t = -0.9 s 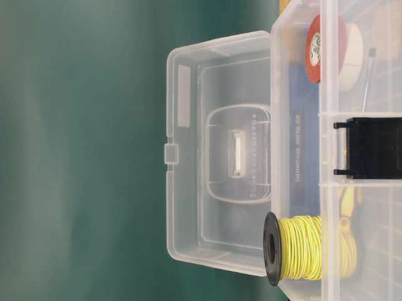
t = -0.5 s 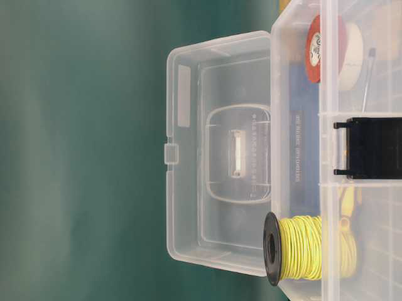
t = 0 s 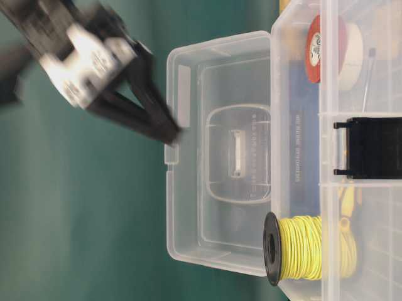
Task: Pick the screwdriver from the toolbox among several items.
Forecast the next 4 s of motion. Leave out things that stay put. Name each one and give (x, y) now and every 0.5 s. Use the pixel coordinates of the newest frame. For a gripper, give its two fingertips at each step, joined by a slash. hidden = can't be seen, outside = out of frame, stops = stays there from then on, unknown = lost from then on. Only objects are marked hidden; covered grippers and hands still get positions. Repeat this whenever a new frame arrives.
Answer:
yellow and black screwdriver: (359, 136) (359, 136) (359, 136) (328, 134) (289, 130) hidden hidden hidden hidden
black robot gripper: (175, 143)/(180, 131) (316, 193)/(308, 165) (353, 182)/(346, 163) (328, 181)/(323, 165) (288, 190)/(285, 170) outside outside (305, 216)/(283, 185) (157, 69)/(155, 56)

